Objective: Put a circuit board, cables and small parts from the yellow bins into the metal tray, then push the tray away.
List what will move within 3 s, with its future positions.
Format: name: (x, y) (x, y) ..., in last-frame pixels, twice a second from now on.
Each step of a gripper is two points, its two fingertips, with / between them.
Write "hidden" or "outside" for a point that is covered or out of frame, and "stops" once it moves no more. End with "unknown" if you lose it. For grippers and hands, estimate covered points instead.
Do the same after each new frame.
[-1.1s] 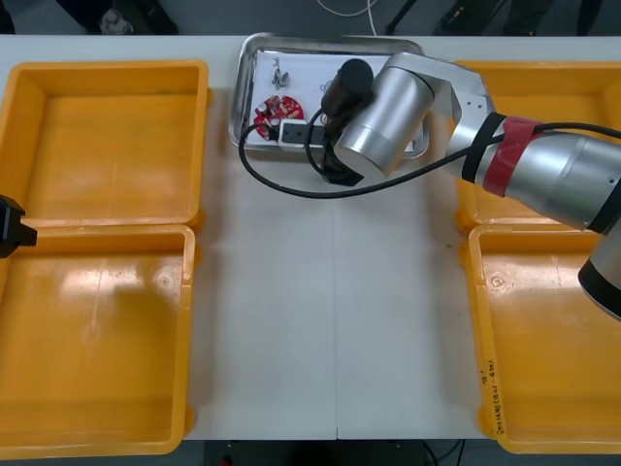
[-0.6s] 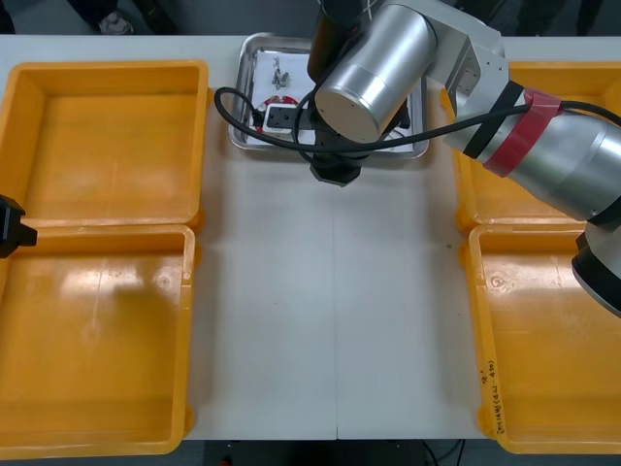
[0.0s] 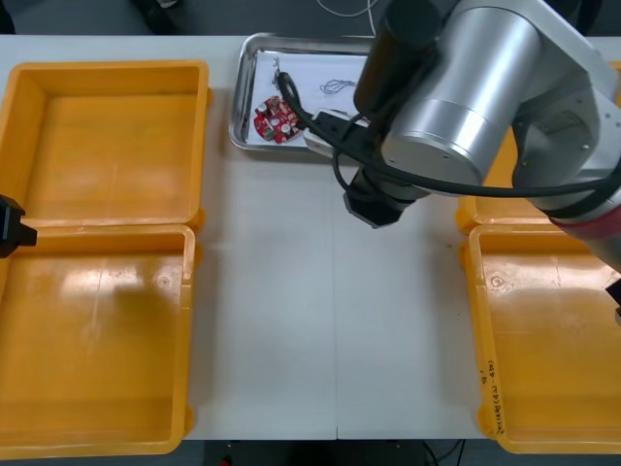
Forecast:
robot's right gripper: (363, 207)/(381, 177) (441, 216)/(471, 195) (532, 203)/(571, 197) (606, 222)/outside (616, 240)/outside (614, 245)/outside (614, 245)/outside

